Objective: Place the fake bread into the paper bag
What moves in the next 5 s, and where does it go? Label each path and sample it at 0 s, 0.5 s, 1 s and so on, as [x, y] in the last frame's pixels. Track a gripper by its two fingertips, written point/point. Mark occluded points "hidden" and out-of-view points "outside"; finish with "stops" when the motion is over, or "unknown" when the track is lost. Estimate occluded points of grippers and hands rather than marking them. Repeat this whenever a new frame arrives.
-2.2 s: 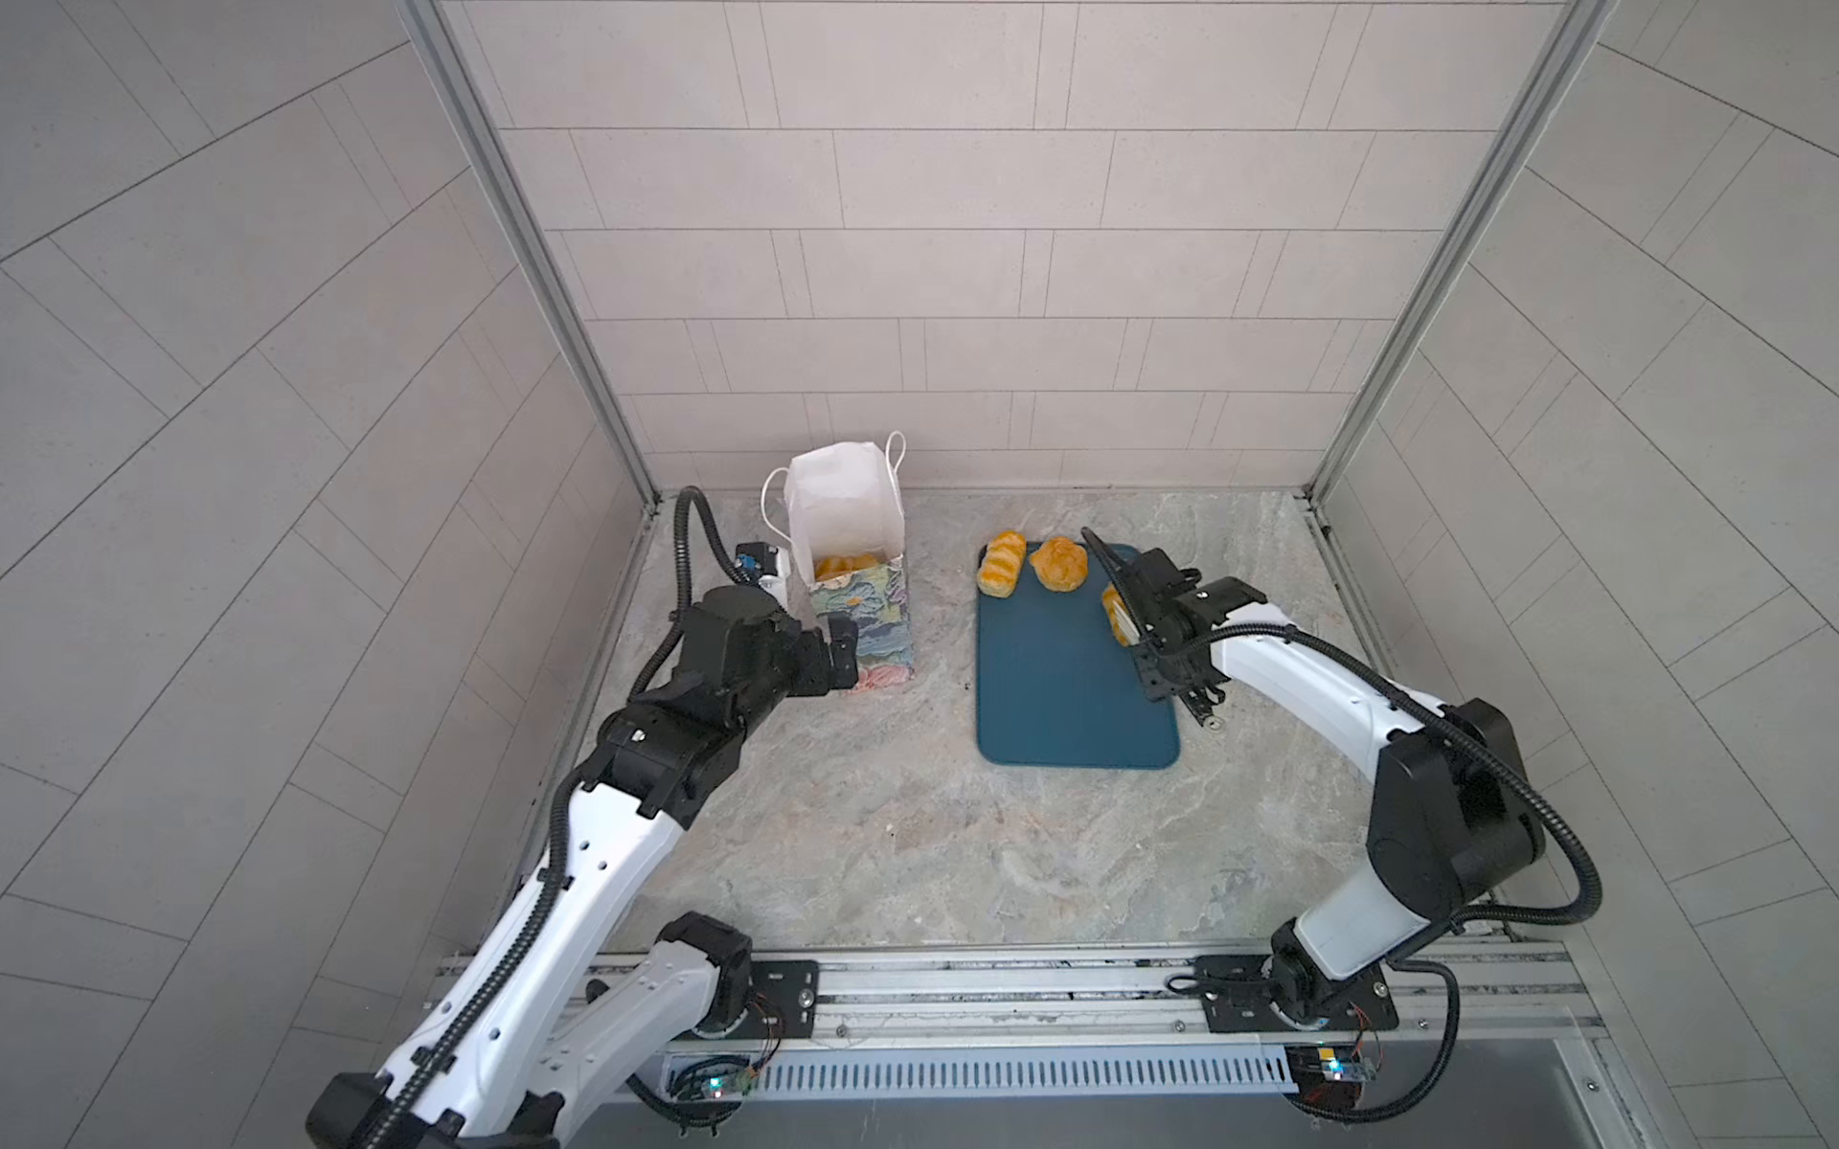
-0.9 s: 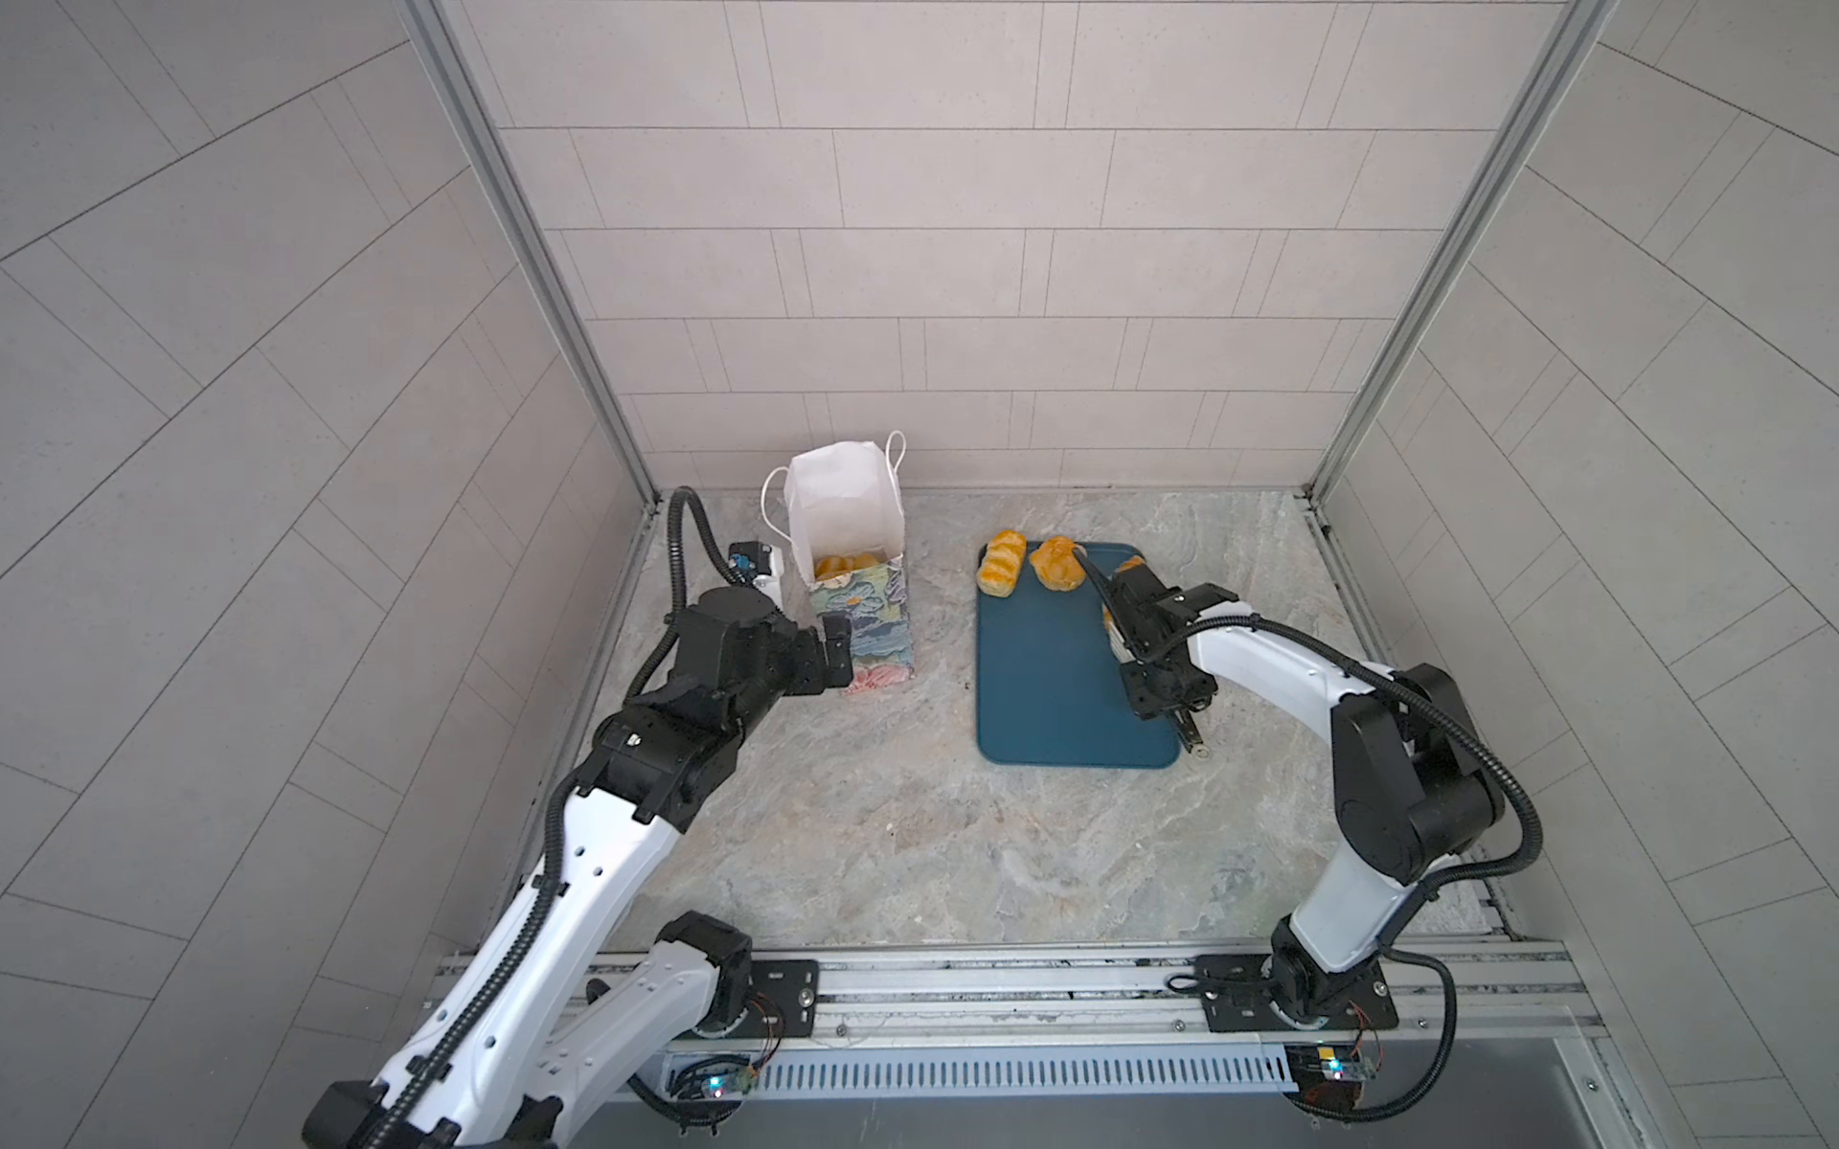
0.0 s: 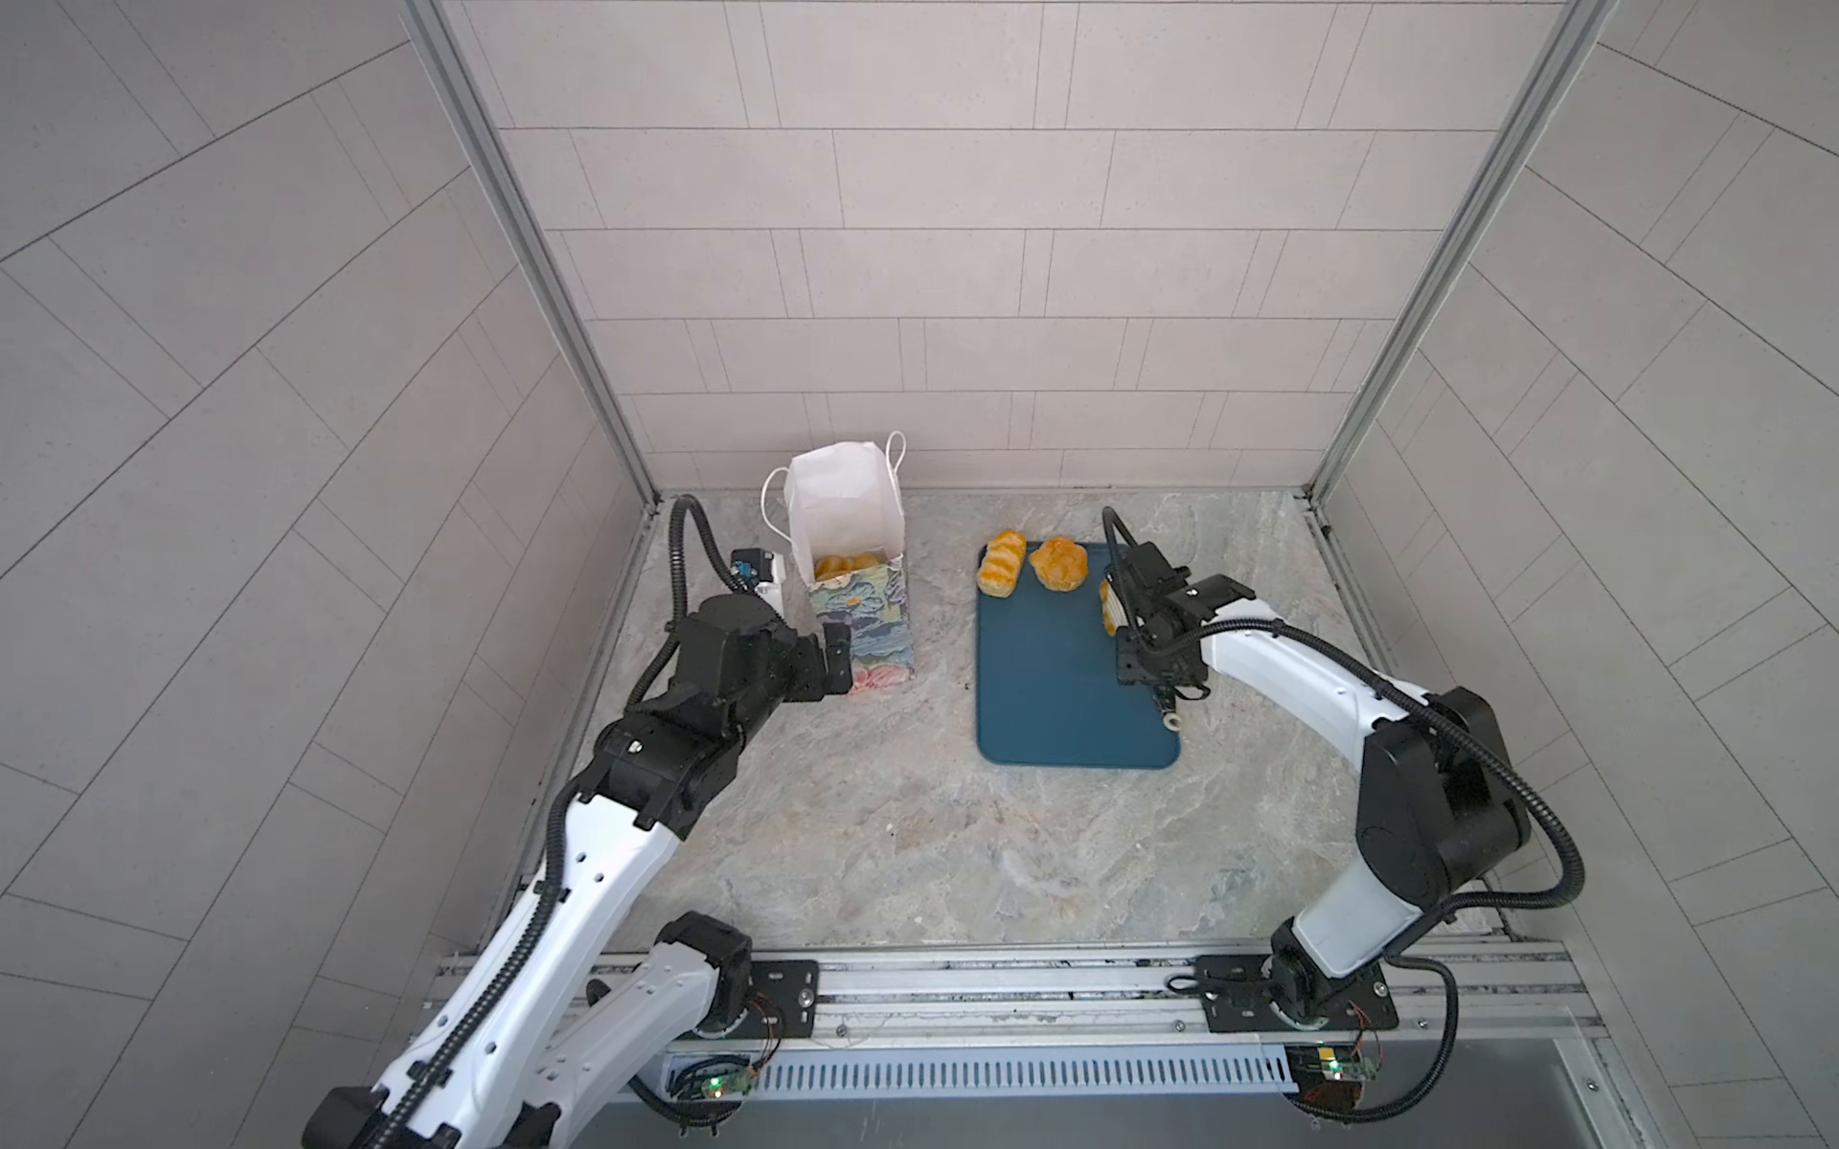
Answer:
white-tipped metal tongs: [1144, 658] [1121, 646] [1111, 653] [1108, 662] [1117, 680] [1130, 693] [1131, 689] [1132, 685] [1136, 681] stops
right gripper: [1132, 669]/[1167, 661] [1103, 661]/[1141, 658] [1094, 667]/[1131, 664] [1092, 674]/[1129, 671] [1104, 694]/[1137, 688] [1119, 711]/[1150, 702] [1121, 708]/[1152, 698] [1123, 705]/[1154, 694] [1127, 700]/[1159, 689] stops

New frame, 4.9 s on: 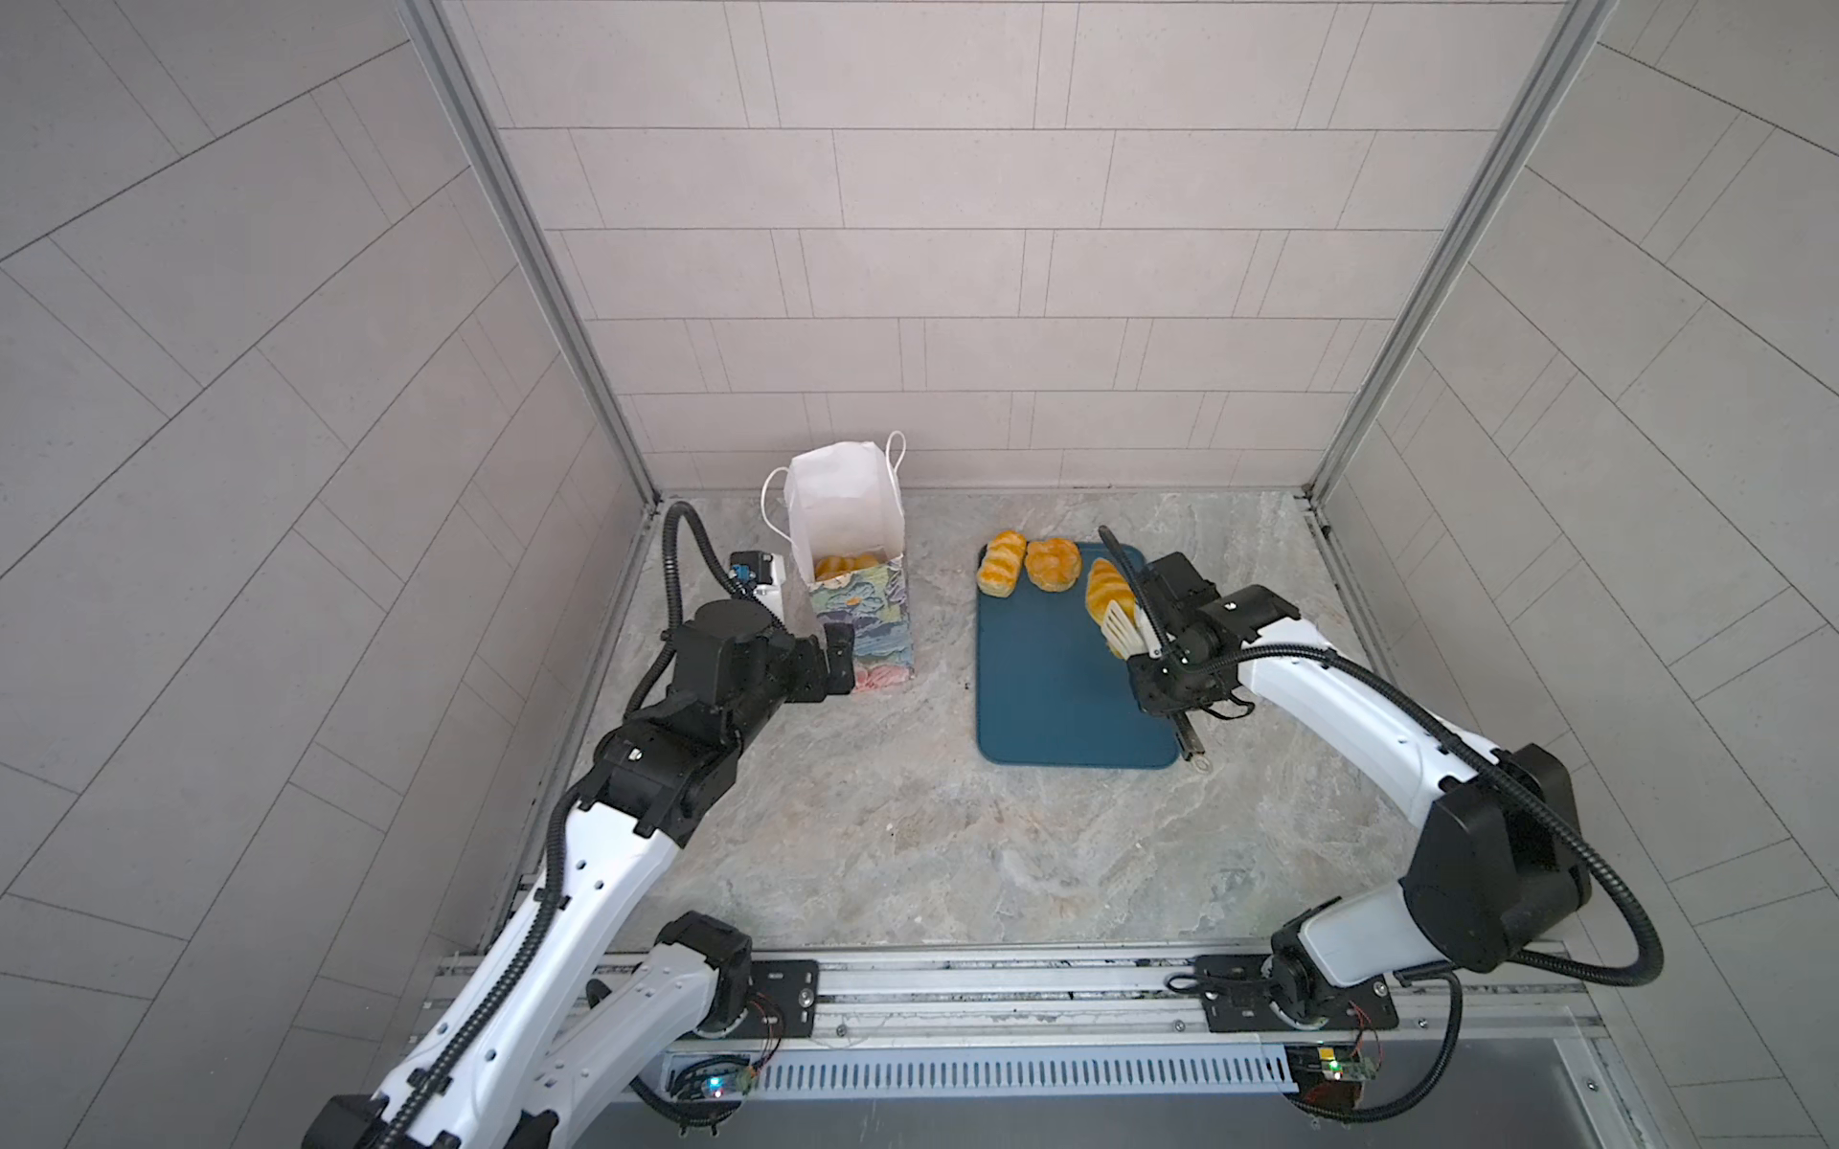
fake croissant: [1112, 597] [1067, 594] [1020, 552] [949, 456] [840, 464] [841, 476] [849, 486] [850, 513] [848, 545] [848, 560] [848, 560]
white-tipped metal tongs: [1152, 678] [1123, 672] [1092, 637] [1039, 563] [940, 557] [929, 557] [933, 557] [939, 556] [947, 553] [970, 545] [1049, 556]
left gripper: [810, 626]/[842, 629] [812, 616]/[844, 619] [810, 604]/[842, 607] [805, 595]/[836, 598] [794, 595]/[825, 597] [785, 597]/[817, 600] [787, 600]/[818, 603] stops
right gripper: [1141, 692]/[1172, 681] [1117, 686]/[1145, 669] [1088, 651]/[1114, 631] [1036, 585]/[1062, 565] [935, 580]/[961, 560] [925, 580]/[951, 560] [927, 582]/[958, 558] [931, 581]/[965, 555] [937, 579]/[973, 551] [958, 573]/[996, 544] [1040, 582]/[1080, 556]

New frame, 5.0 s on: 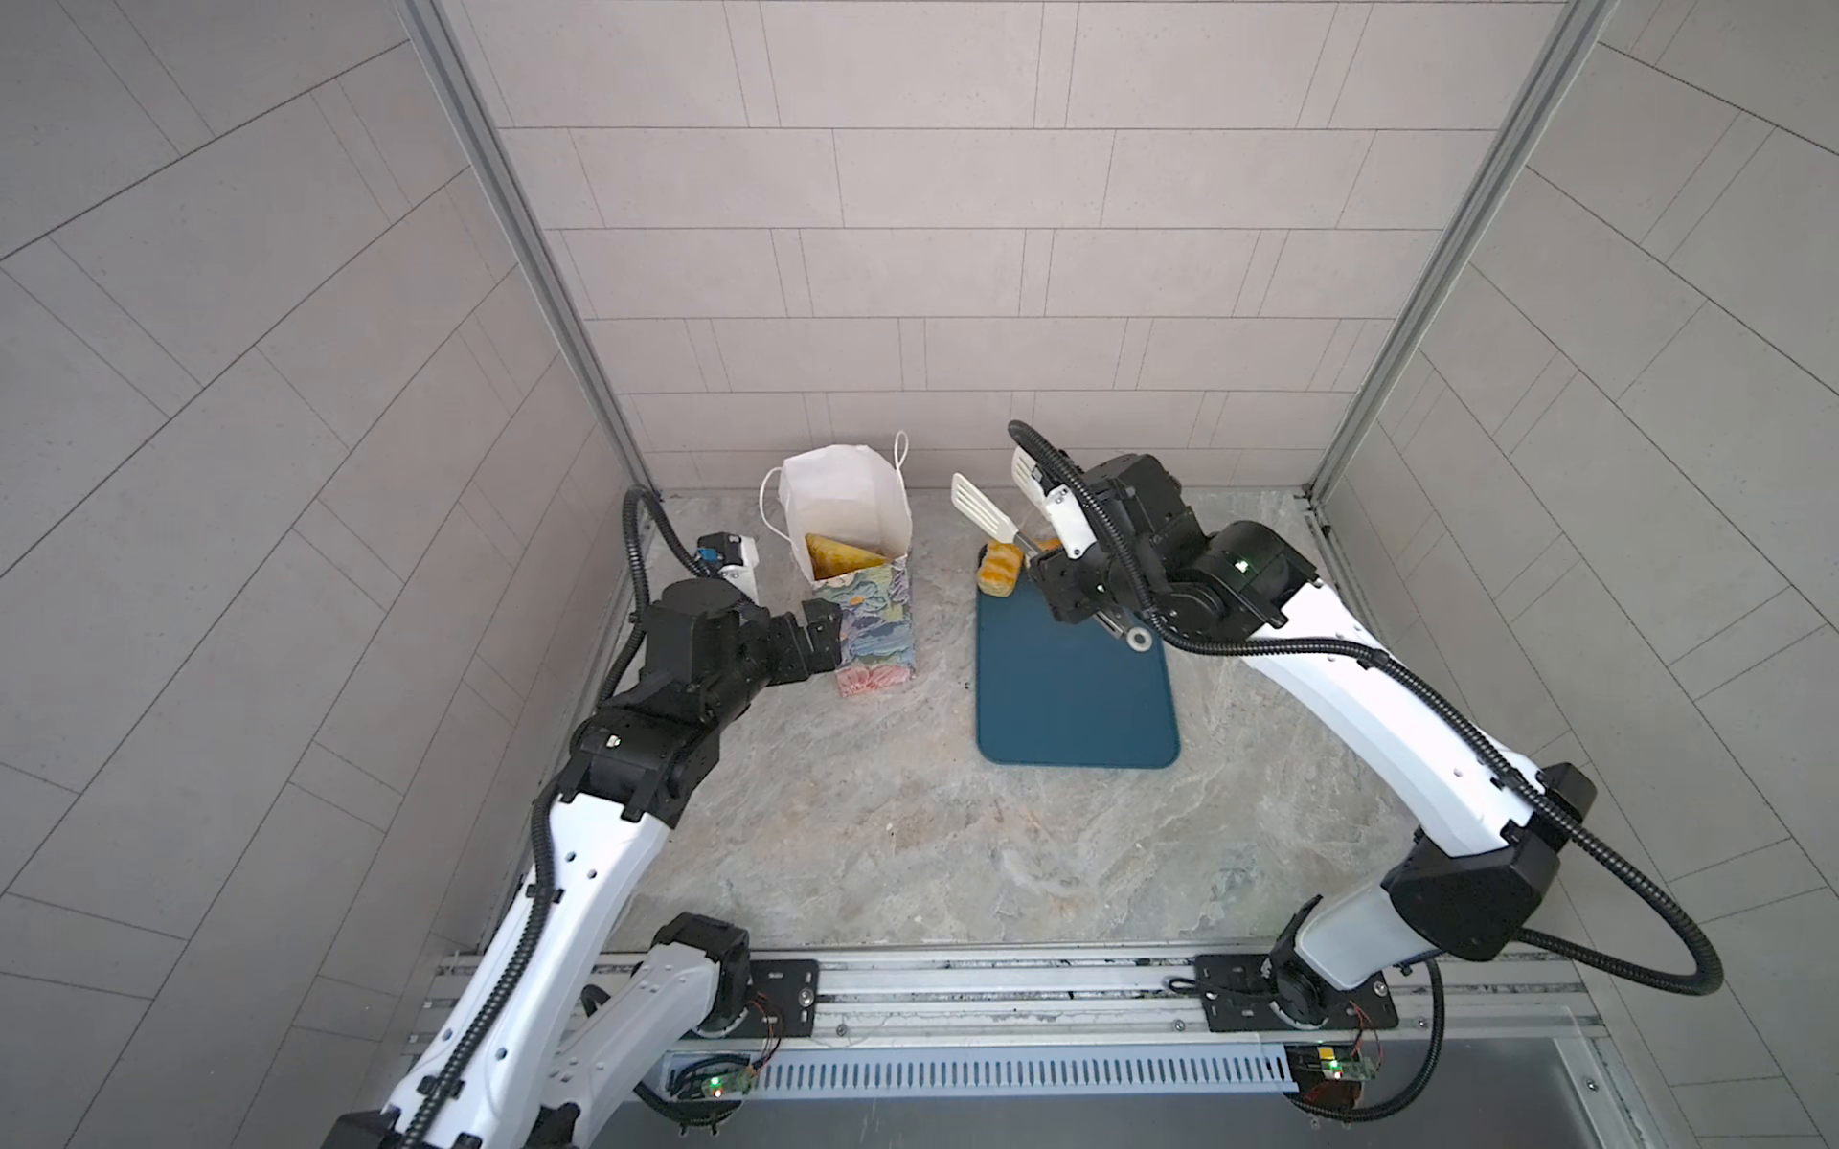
round fake bun: [1052, 563] [1052, 563] [1052, 563] [1052, 563] [1052, 563] [1054, 563] [1054, 563] [1054, 560] [1052, 560] [1068, 586] [1090, 615]
white-tipped metal tongs: [1054, 557] [1097, 590] [1106, 609] [1104, 609] [1100, 606] [1095, 600] [1089, 597] [1088, 597] [1086, 609] [1108, 636] [1133, 654]
right gripper: [1046, 583]/[1086, 557] [1084, 610]/[1124, 587] [1092, 628]/[1131, 605] [1089, 624]/[1127, 601] [1086, 620]/[1123, 597] [1080, 615]/[1118, 592] [1077, 612]/[1115, 589] [1075, 610]/[1111, 587] [1077, 619]/[1109, 598] [1097, 645]/[1128, 624] [1124, 665]/[1153, 643]

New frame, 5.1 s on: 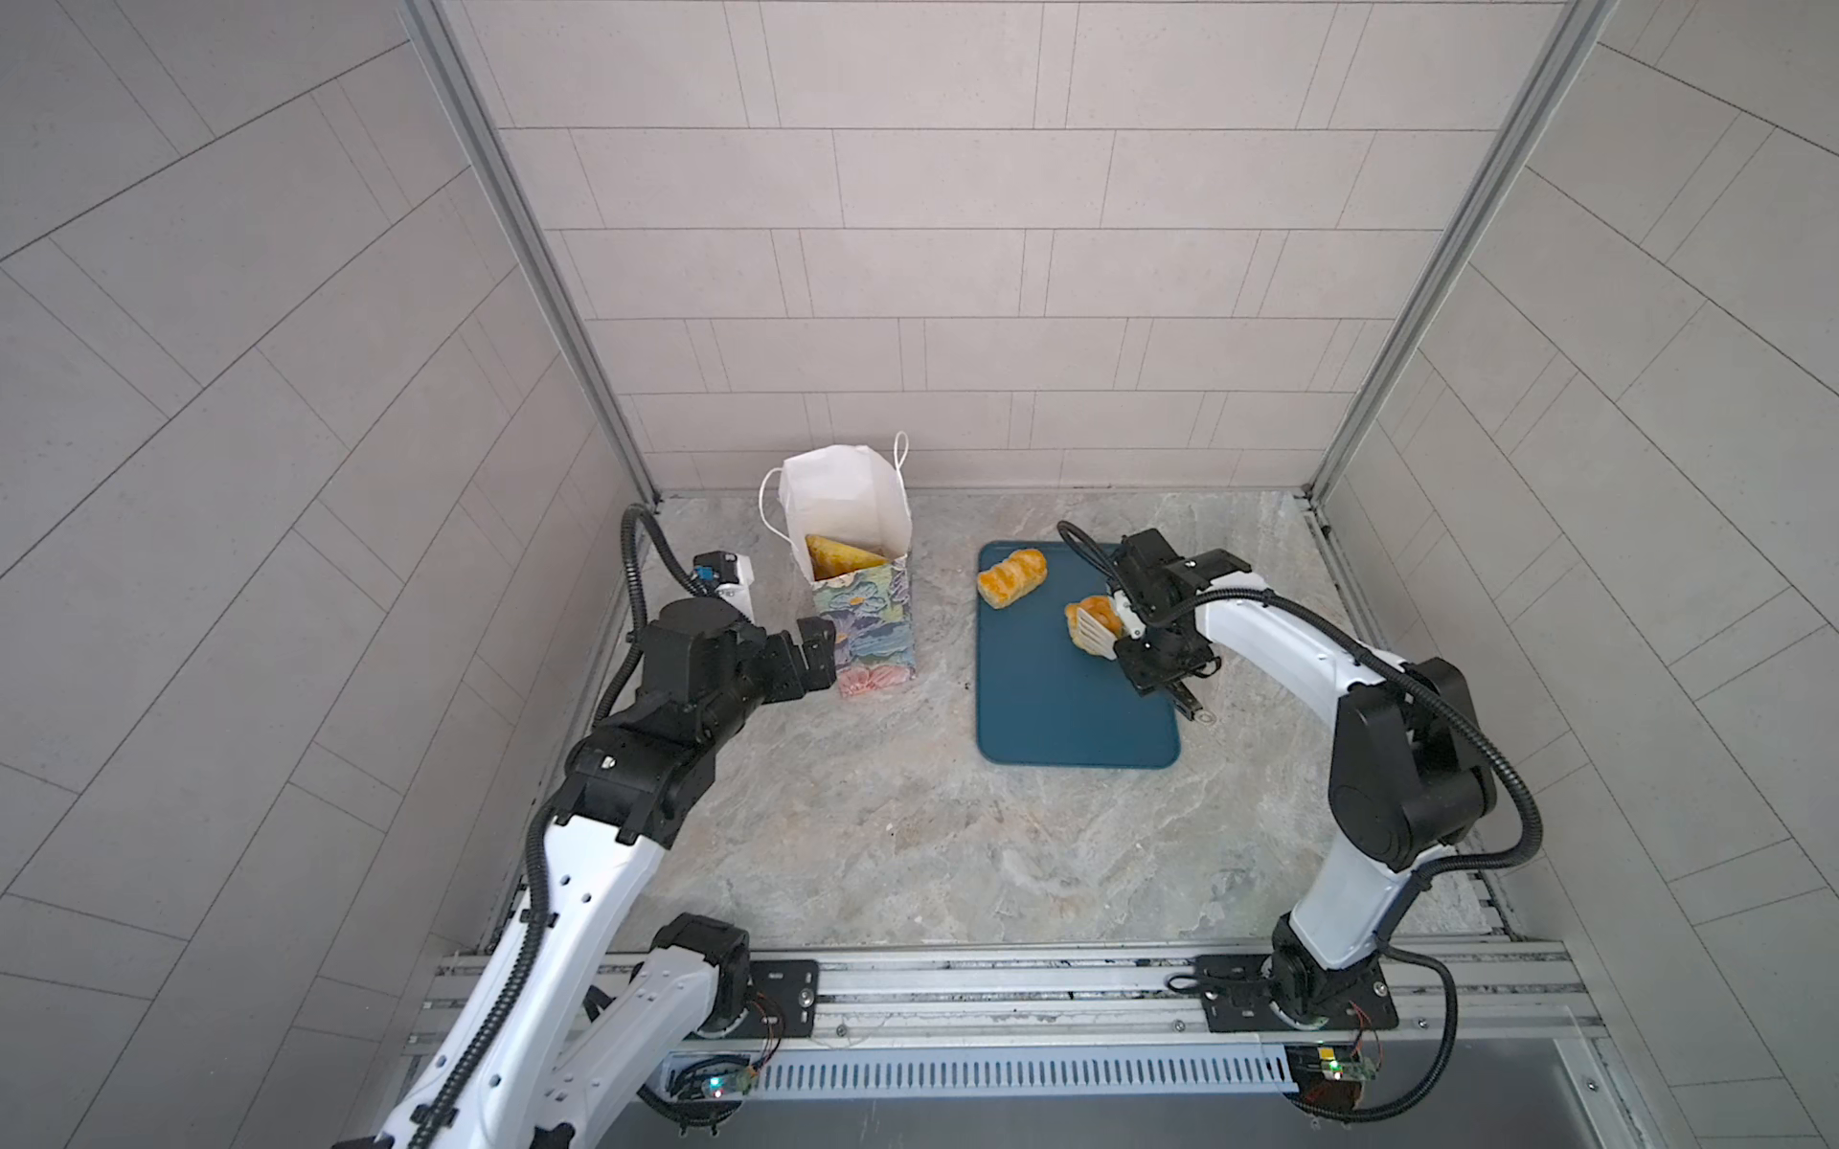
round fake bun: [1095, 620] [1092, 608] [1080, 596] [1048, 584] [1003, 558] [958, 530] [908, 510] [862, 489] [845, 483] hidden hidden
white-tipped metal tongs: [1138, 658] [1138, 645] [1131, 638] [1109, 633] [1081, 617] [1045, 599] [1000, 580] [953, 556] [934, 545] stops
right gripper: [1129, 669]/[1158, 646] [1133, 661]/[1162, 638] [1129, 656]/[1158, 633] [1107, 653]/[1136, 630] [1076, 637]/[1104, 614] [1041, 621]/[1070, 598] [997, 606]/[1026, 583] [950, 581]/[979, 558] [931, 568]/[961, 545] stops

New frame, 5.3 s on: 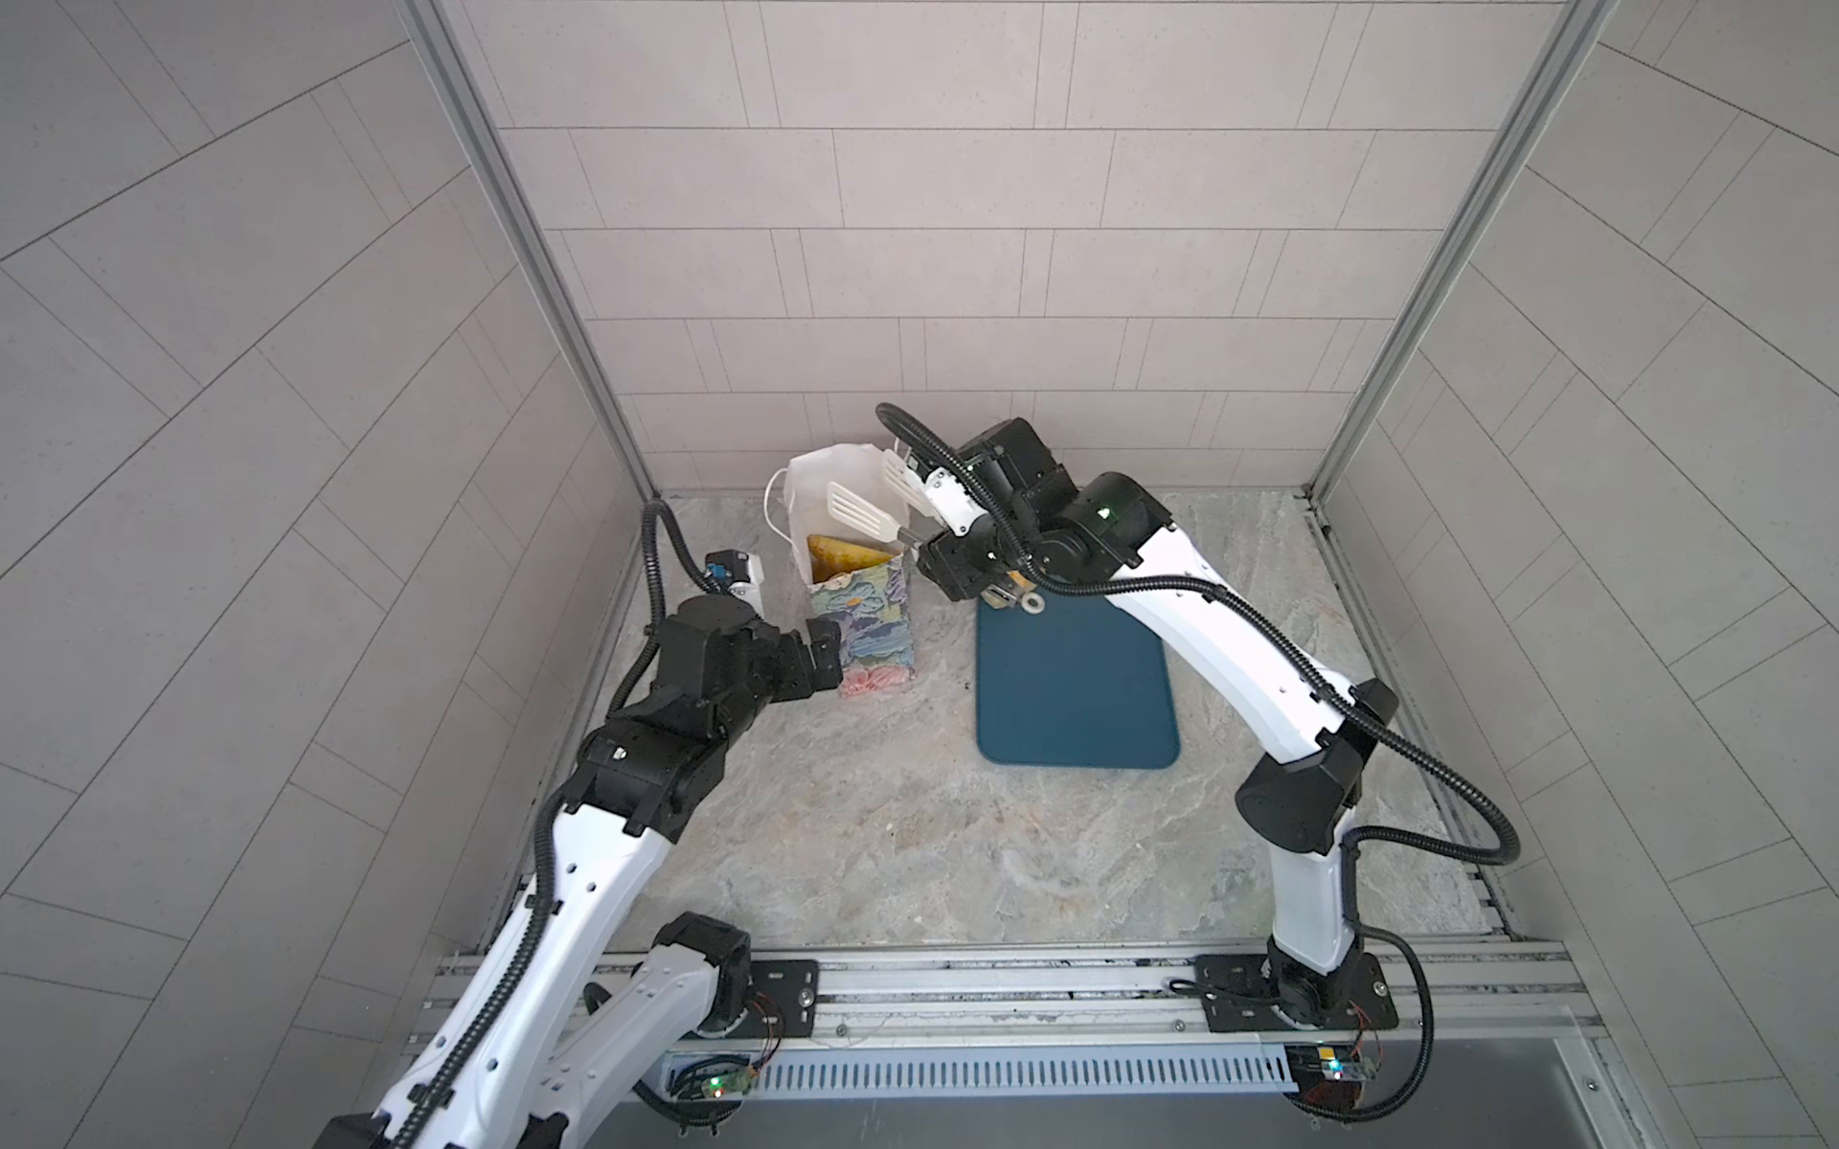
white-tipped metal tongs: [937, 540] [1003, 550] [1068, 560] [1096, 577] [1058, 588] [1027, 584] [1025, 585] [1038, 596] [1053, 600] [1068, 605] [1081, 608]
right gripper: [931, 566]/[965, 537] [997, 576]/[1032, 547] [1063, 586]/[1099, 558] [1084, 601]/[1121, 572] [1043, 607]/[1080, 584] [1009, 599]/[1048, 581] [1005, 597]/[1045, 580] [1018, 610]/[1058, 589] [1039, 615]/[1074, 592] [1059, 620]/[1090, 595] [1075, 622]/[1104, 596]

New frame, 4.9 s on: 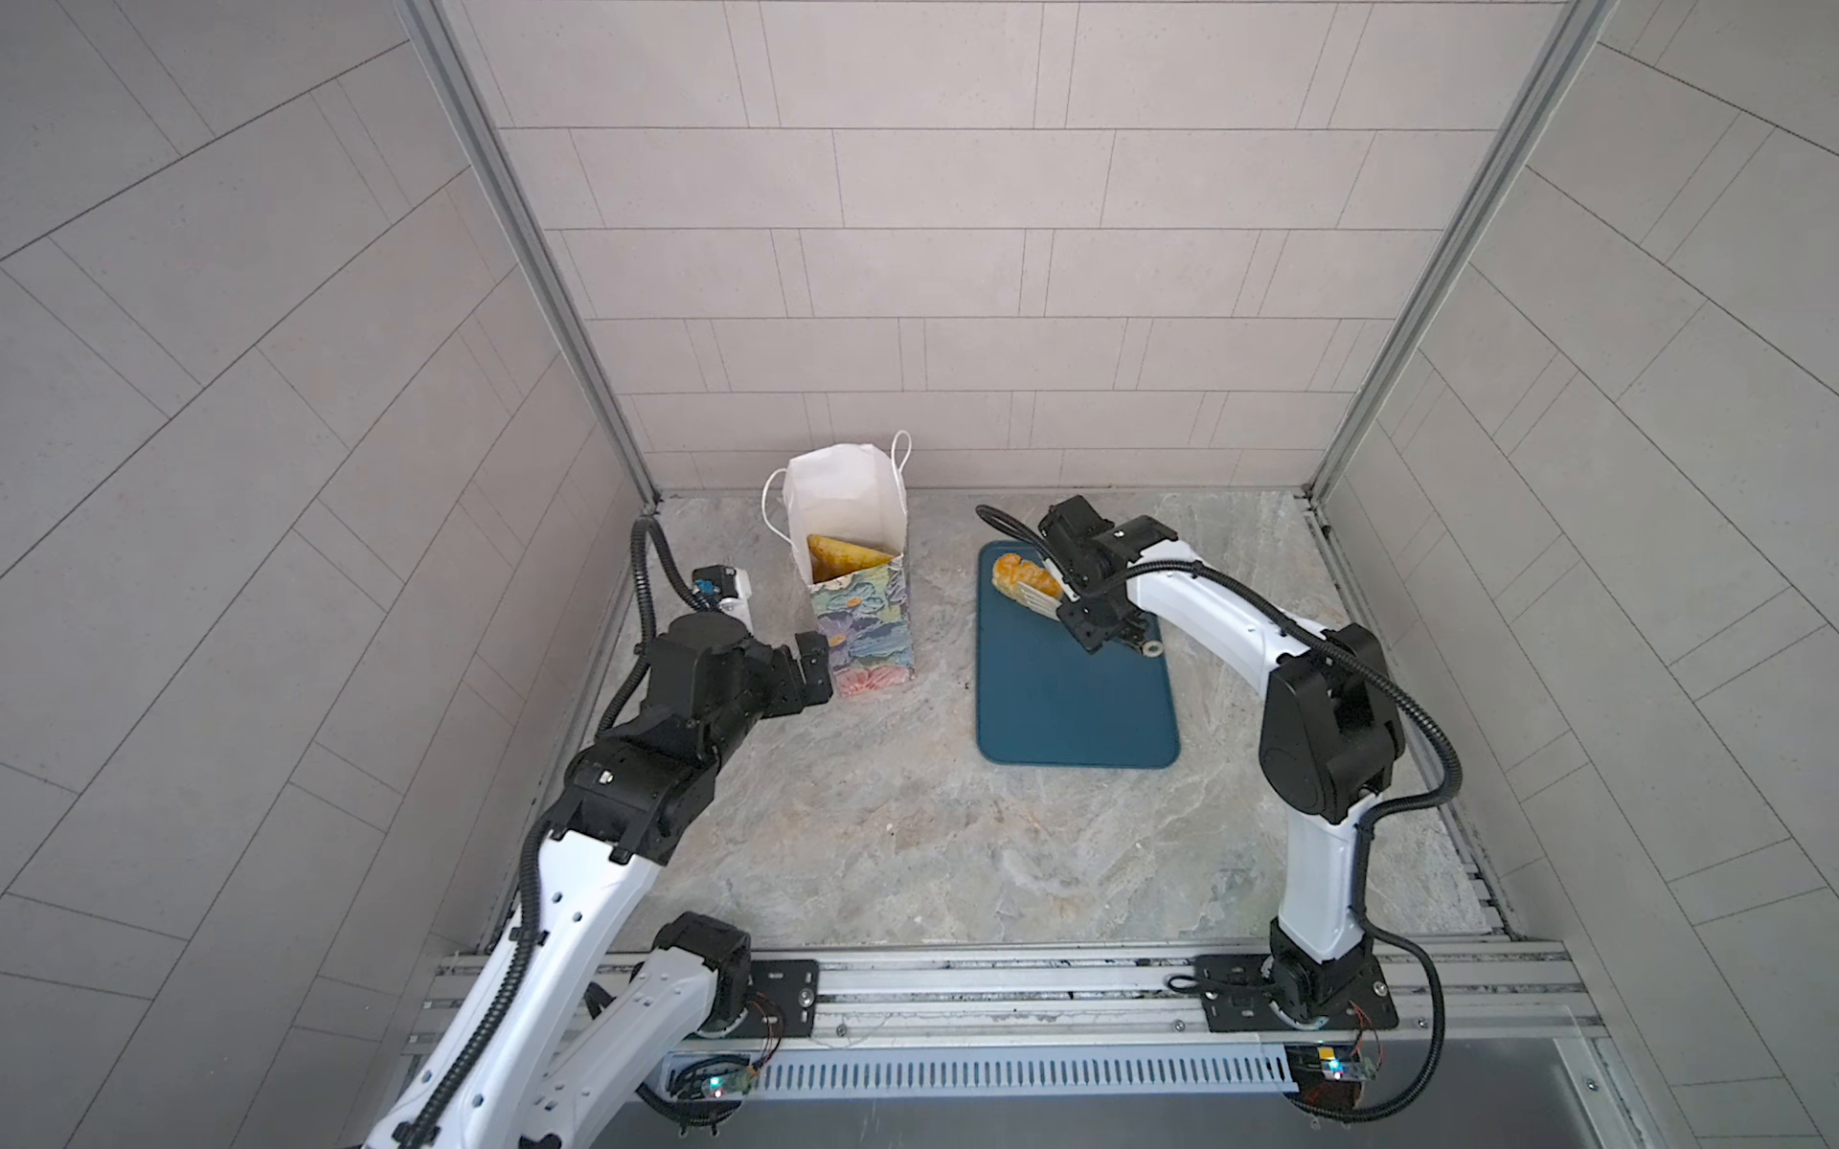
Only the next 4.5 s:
striped fake bread roll: [1029, 580] [1029, 580] [1023, 578] [1018, 577] [1013, 579] [1015, 582] [1020, 579] [1022, 564] [1019, 547] [1006, 529]

